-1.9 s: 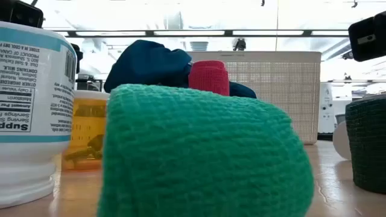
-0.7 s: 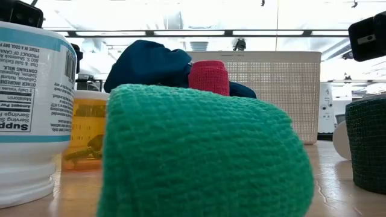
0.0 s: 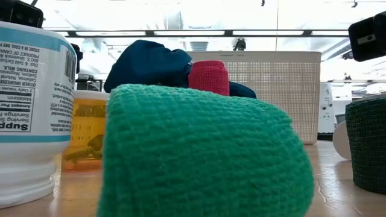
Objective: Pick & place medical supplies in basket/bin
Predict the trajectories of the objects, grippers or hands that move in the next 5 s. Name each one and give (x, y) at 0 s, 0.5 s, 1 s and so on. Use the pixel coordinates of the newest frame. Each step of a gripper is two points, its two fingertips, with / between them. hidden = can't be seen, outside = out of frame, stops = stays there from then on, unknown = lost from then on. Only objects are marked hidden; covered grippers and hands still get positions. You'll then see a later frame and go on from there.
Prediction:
robot's left gripper: (81, 56)/(56, 51) (81, 56)/(56, 51) (81, 56)/(56, 51) (81, 56)/(56, 51) (81, 56)/(56, 51) (81, 56)/(56, 51) (81, 56)/(56, 51) (81, 56)/(56, 51) (80, 56)/(55, 49) (81, 44)/(58, 31) (101, 16)/outside

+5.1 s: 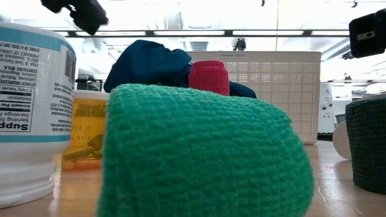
robot's left gripper: (109, 23)/(90, 7) outside outside (191, 13)/outside (201, 46)/(197, 32) (204, 47)/(199, 28) (206, 51)/(200, 25) (204, 73)/(202, 60) (201, 82)/(201, 69) (200, 87)/(198, 72) (200, 87)/(197, 71)

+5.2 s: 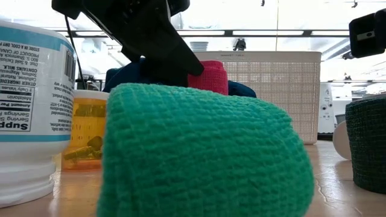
pink bandage roll: (209, 108) (209, 109) (210, 110) (210, 88) (206, 61) (166, 17) (128, 13) (99, 34) (87, 59) (84, 87) (82, 110)
robot's left gripper: (200, 86)/(197, 73) (200, 84)/(198, 75) (199, 83)/(198, 76) (200, 78)/(198, 71) (194, 37)/(190, 23) outside outside (97, 18)/(101, 8) (83, 41)/(90, 35) (78, 78)/(87, 74) (76, 102)/(86, 97)

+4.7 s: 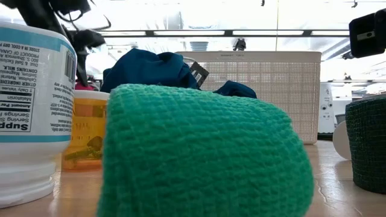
pink bandage roll: (83, 101) (81, 116) hidden hidden hidden hidden hidden hidden hidden hidden hidden
robot's left gripper: (77, 91)/(86, 87) (75, 107)/(86, 102) (65, 122)/(77, 117) (62, 123)/(86, 113) (69, 119)/(91, 108) (102, 84)/(115, 70) (115, 35)/(112, 15) outside outside outside outside

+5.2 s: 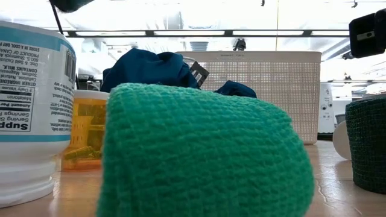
teal green bandage roll: (203, 158) (203, 158) (203, 158) (203, 158) (185, 163) (179, 166) (152, 162) (125, 157) (108, 154) (107, 156) (106, 149)
white supplement bottle: (33, 113) (33, 113) (31, 112) (24, 112) (24, 112) (26, 112) (18, 110) (11, 107) (5, 105) (4, 103) (4, 101)
robot's left gripper: outside (216, 16)/outside (208, 89)/outside (202, 120)/(232, 90) (182, 140)/(198, 123) (175, 140)/(183, 133) (167, 140)/(177, 129) (152, 147)/(150, 128) (137, 154)/(114, 138) (134, 162)/(116, 155) (134, 145)/(119, 130)

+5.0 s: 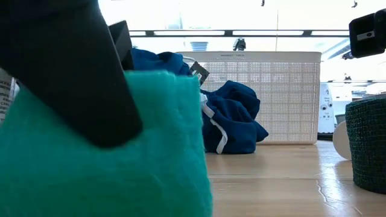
teal green bandage roll: (106, 149) (103, 75) (94, 16) (66, 21) (60, 63) (51, 95) (45, 108) (45, 115) (46, 118) (50, 118) (53, 118)
white supplement bottle: (4, 101) (5, 95) (6, 90) stops
robot's left gripper: (134, 145)/(119, 130) (155, 34)/outside (100, 21)/(109, 3) (65, 30)/(80, 21) (53, 73)/(68, 70) (42, 101)/(59, 99) (38, 111)/(56, 110) (39, 117)/(57, 117) (40, 122)/(58, 122) (38, 122)/(66, 122) (48, 106)/(74, 107)

